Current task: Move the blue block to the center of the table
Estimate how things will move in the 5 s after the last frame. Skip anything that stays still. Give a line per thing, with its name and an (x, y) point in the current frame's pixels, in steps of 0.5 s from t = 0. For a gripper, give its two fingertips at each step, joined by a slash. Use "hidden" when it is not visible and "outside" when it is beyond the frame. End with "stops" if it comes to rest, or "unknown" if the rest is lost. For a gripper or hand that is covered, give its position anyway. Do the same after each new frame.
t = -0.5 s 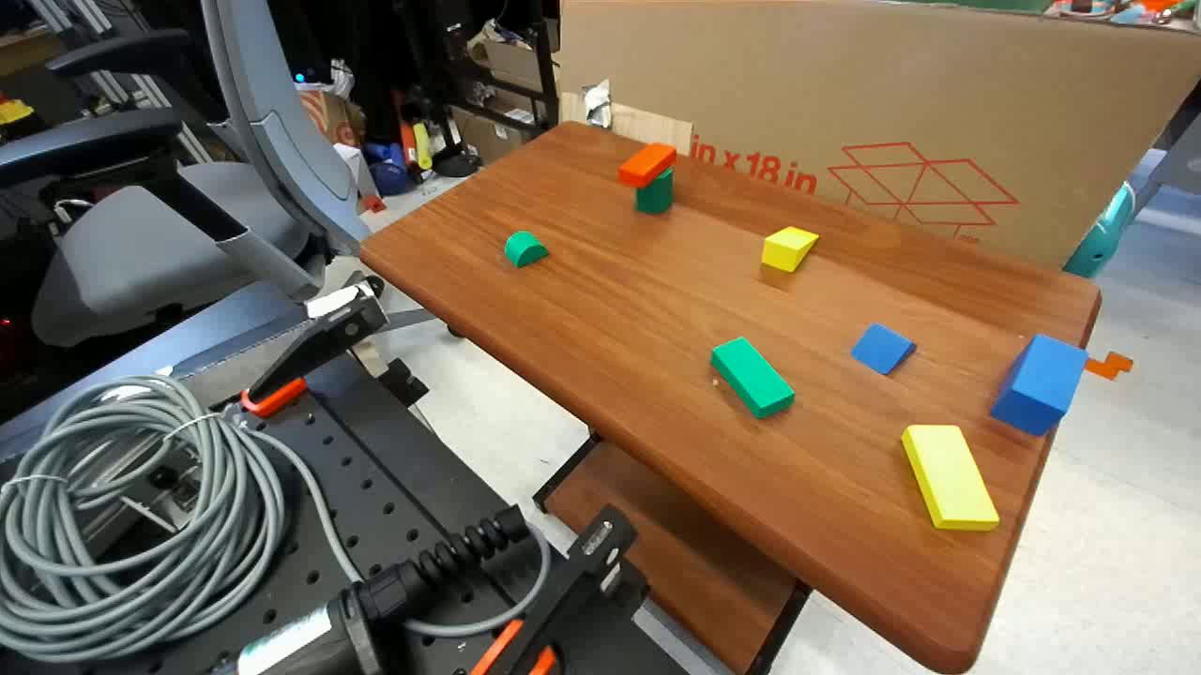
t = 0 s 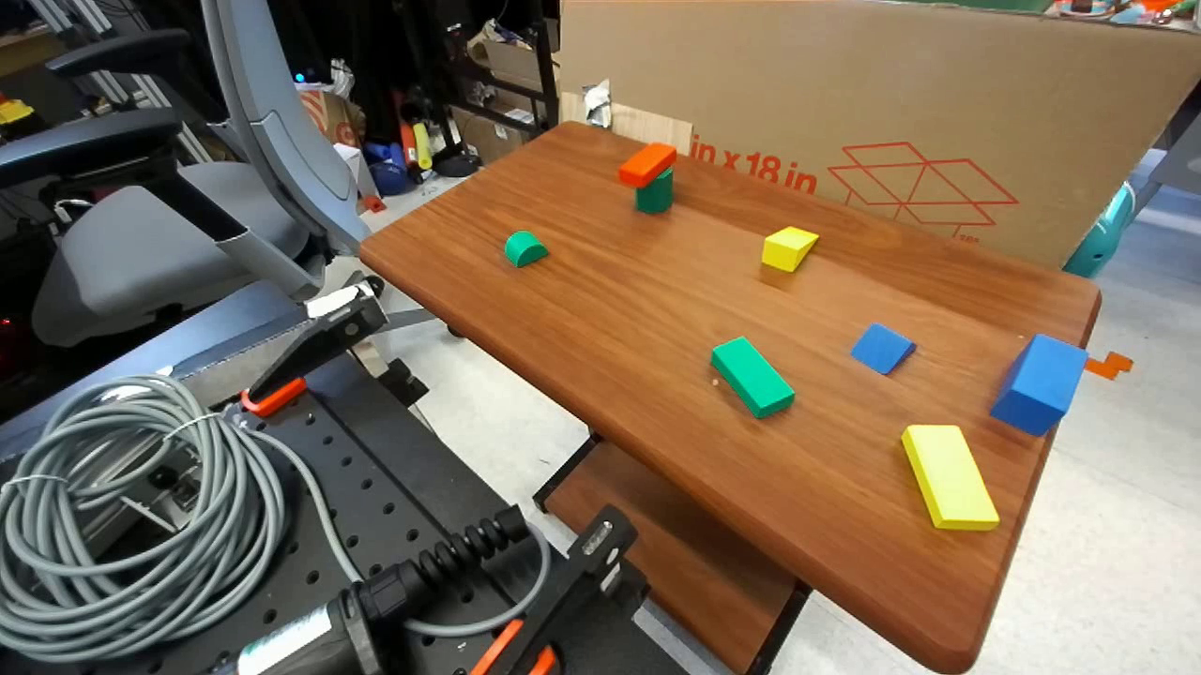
gripper: outside outside outside outside outside outside outside outside outside outside/(1150, 130) outside/(1102, 235)

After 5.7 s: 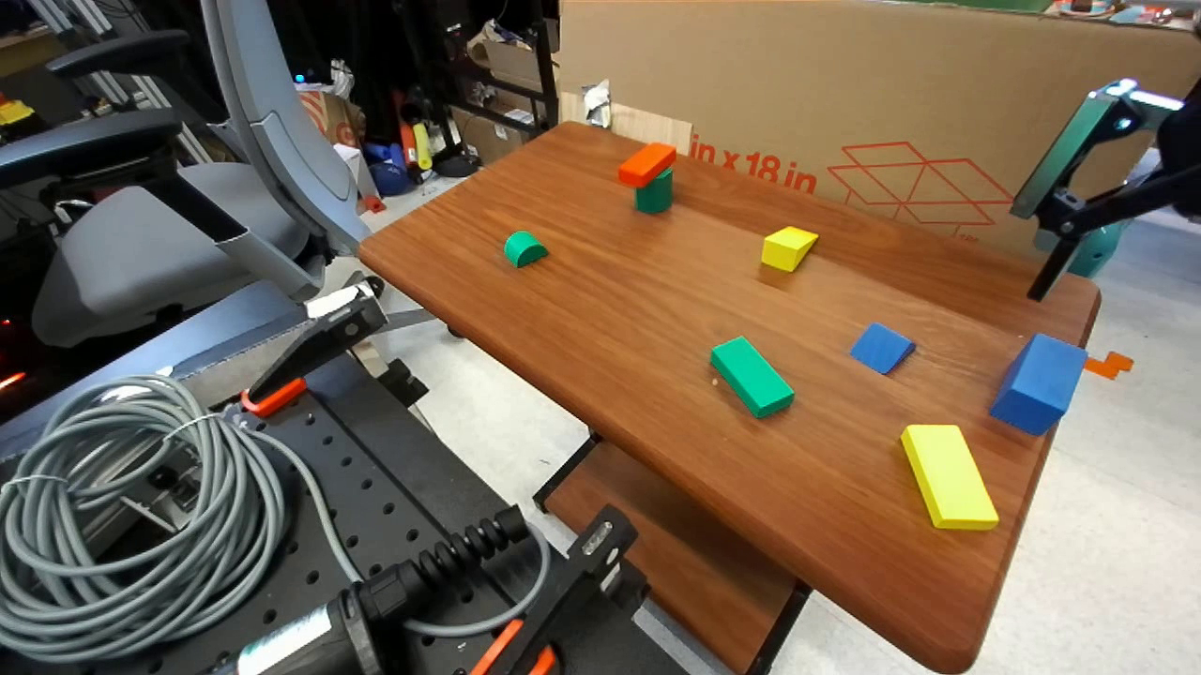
blue rectangular block: (1038, 384) (1038, 384) (1027, 355) (1015, 325) (970, 270) (832, 185) (687, 249) (680, 292) (677, 313) (665, 308) (659, 306)
gripper: outside/(1047, 303) (1168, 426)/(985, 353) (1147, 440)/(1004, 387) (1051, 379)/(994, 359) (1022, 258)/(963, 246) (859, 176)/(807, 173) (712, 249)/(672, 244) (695, 291)/(657, 288) (703, 311)/(666, 309) (684, 300)/(631, 292) (807, 128)/(672, 119)

